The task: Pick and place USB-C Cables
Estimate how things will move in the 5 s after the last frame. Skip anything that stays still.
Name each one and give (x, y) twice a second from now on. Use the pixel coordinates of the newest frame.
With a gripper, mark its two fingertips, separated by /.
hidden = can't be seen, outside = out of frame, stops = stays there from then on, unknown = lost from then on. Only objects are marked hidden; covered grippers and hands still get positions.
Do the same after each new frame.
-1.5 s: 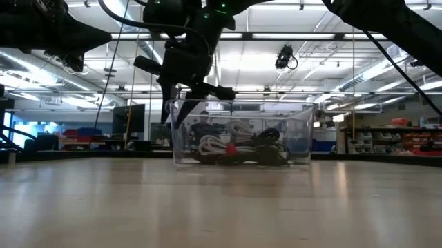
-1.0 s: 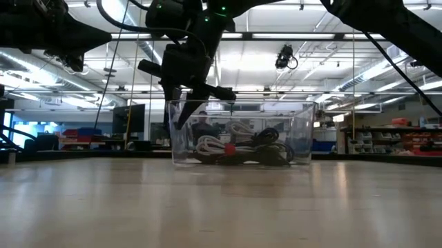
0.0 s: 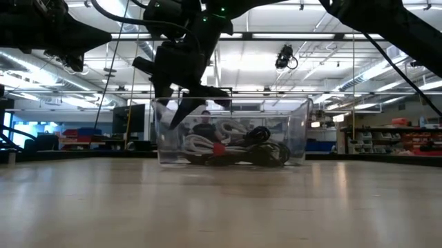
clear plastic bin with cables: (232, 134) (229, 133) (227, 133) (224, 133) stops
robot's right gripper: (171, 129)/(156, 122) (175, 132)/(157, 124) (161, 124)/(141, 114) (164, 125)/(146, 115) (168, 126)/(151, 117) (172, 126)/(156, 117) (174, 126)/(159, 118) (171, 124)/(156, 116) (164, 97)/(150, 87) (180, 67)/(168, 58) (234, 55)/(226, 53)

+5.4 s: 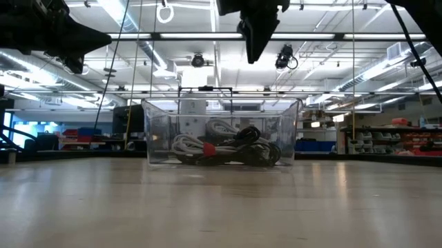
robot's left gripper: (110, 40)/(110, 38) (110, 41)/(110, 40) (110, 43)/(110, 42) (110, 42)/(109, 41) (110, 42)/(109, 40) (110, 42)/(109, 40) (110, 42)/(109, 40) (110, 43)/(109, 42) (103, 64)/(102, 63) (104, 32)/(103, 31) (105, 34)/(105, 34)
robot's right gripper: (256, 61)/(252, 64) (255, 67)/(255, 67) (268, 29)/(268, 29) outside outside outside outside (363, 21)/(363, 21) (360, 33)/(360, 34) stops

